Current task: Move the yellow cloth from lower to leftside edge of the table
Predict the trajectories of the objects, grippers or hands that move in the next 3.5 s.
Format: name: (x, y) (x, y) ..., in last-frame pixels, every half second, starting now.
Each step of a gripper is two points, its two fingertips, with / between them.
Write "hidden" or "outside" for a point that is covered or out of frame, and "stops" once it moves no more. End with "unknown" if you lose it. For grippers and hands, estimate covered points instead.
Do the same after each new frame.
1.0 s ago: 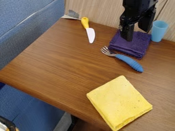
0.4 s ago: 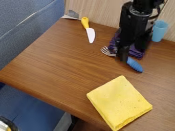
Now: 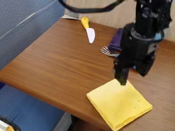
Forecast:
yellow cloth: (119, 102) (119, 102) (119, 102) (106, 88) (85, 67) (65, 56) (60, 54) (60, 54)
black robot gripper: (122, 84)/(142, 75) (118, 96)/(137, 88) (113, 108)/(133, 100) (100, 99)/(117, 90) (81, 76)/(94, 65) (63, 64)/(73, 54) (59, 62)/(69, 51) (62, 50)/(72, 39)

